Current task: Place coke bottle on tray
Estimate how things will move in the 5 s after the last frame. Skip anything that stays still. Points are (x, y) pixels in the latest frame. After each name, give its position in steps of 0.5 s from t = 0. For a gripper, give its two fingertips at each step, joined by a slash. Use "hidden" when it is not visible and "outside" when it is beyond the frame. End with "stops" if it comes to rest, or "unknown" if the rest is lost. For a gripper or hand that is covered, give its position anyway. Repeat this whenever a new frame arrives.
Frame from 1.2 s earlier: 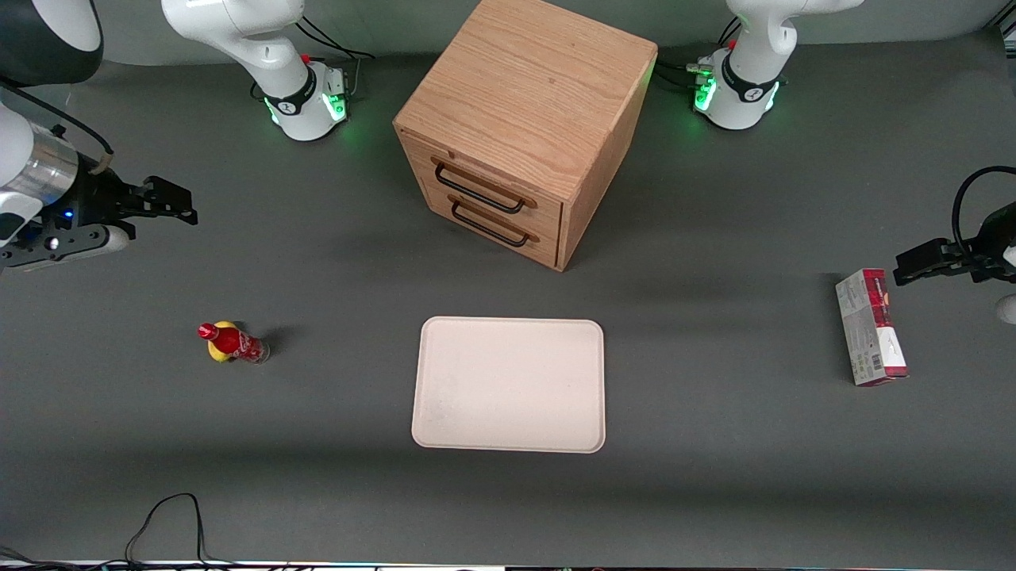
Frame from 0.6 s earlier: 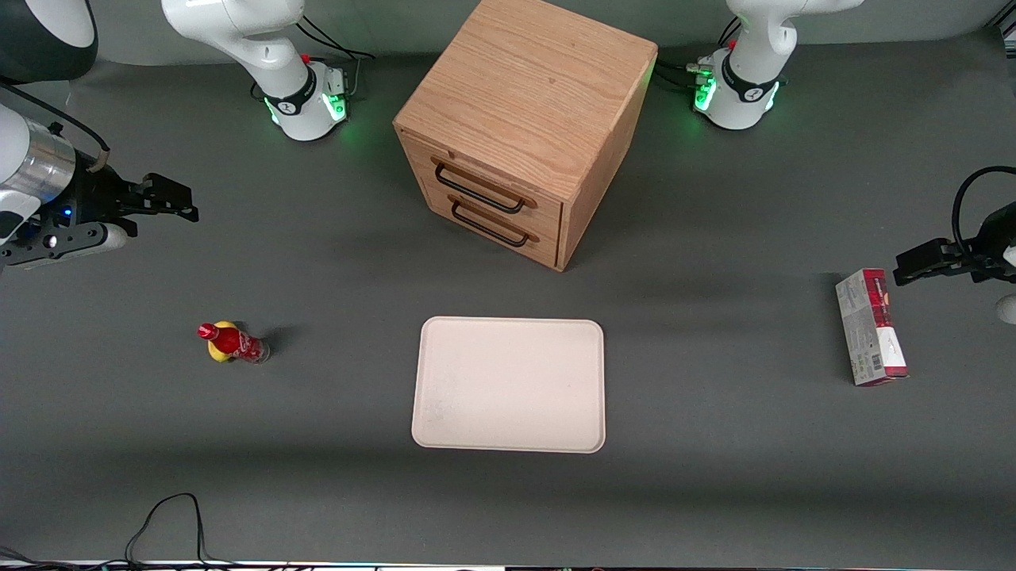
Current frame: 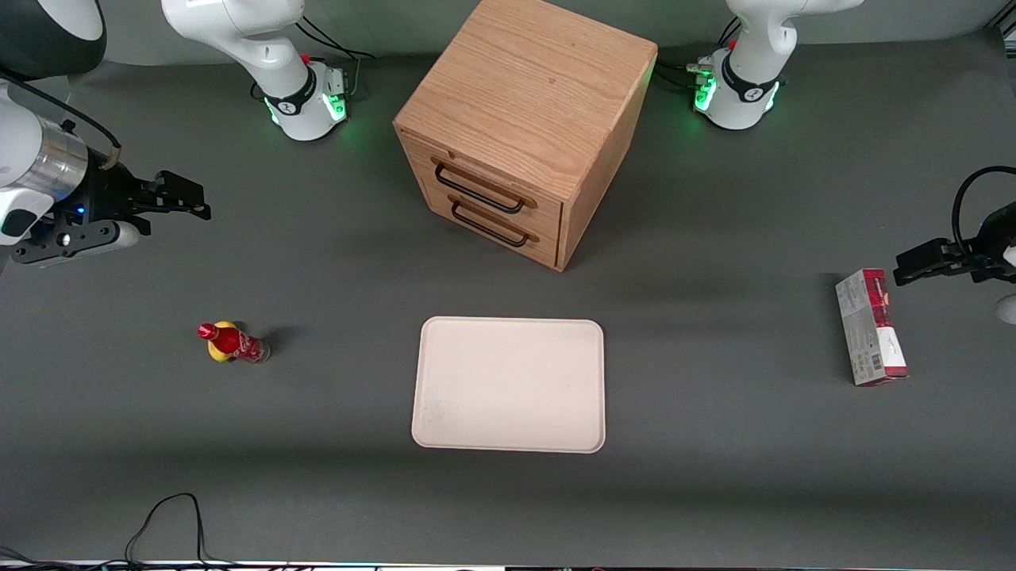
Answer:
red coke bottle: (237, 343) (237, 343) (237, 343) (237, 343) (237, 343) (237, 343) (237, 343) (219, 335) (222, 327) (280, 331) (379, 377)
gripper: (151, 229)/(206, 215) (73, 275)/(134, 266) (79, 311)/(140, 302) (139, 339)/(190, 331) (182, 343)/(228, 336) (188, 335)/(232, 328) (207, 334)/(222, 331) (202, 334)/(218, 332) (128, 289)/(147, 285) (230, 317)/(249, 316) (390, 374)/(407, 376)

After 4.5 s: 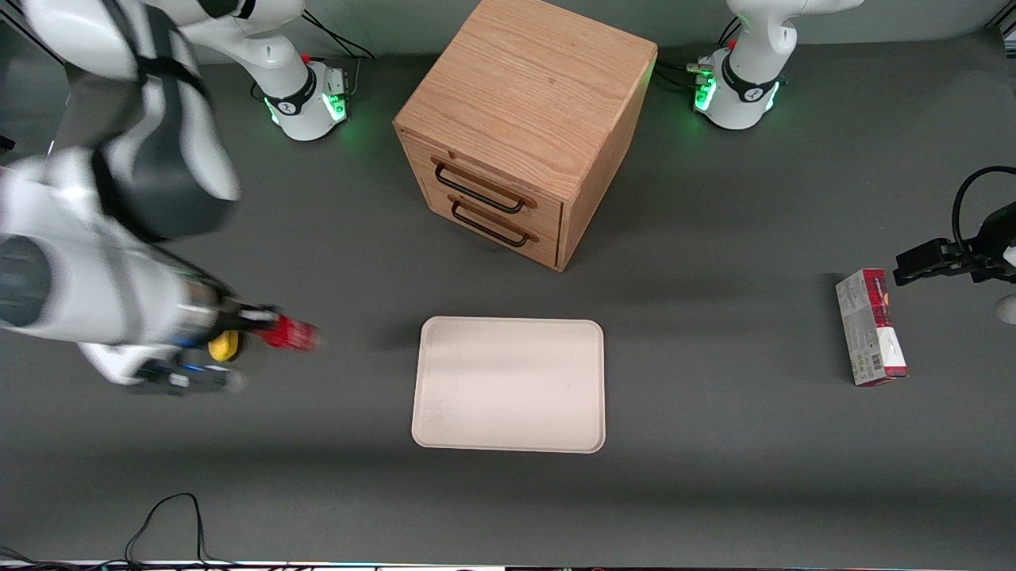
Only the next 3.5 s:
red coke bottle: (284, 332) (387, 381) (429, 402) stops
gripper: (249, 323)/(268, 322) (394, 377)/(411, 379) (407, 390)/(423, 391) (403, 389)/(428, 392) (386, 386)/(435, 391) (274, 350)/(329, 348) (165, 256)/(223, 247) (151, 228)/(208, 215)

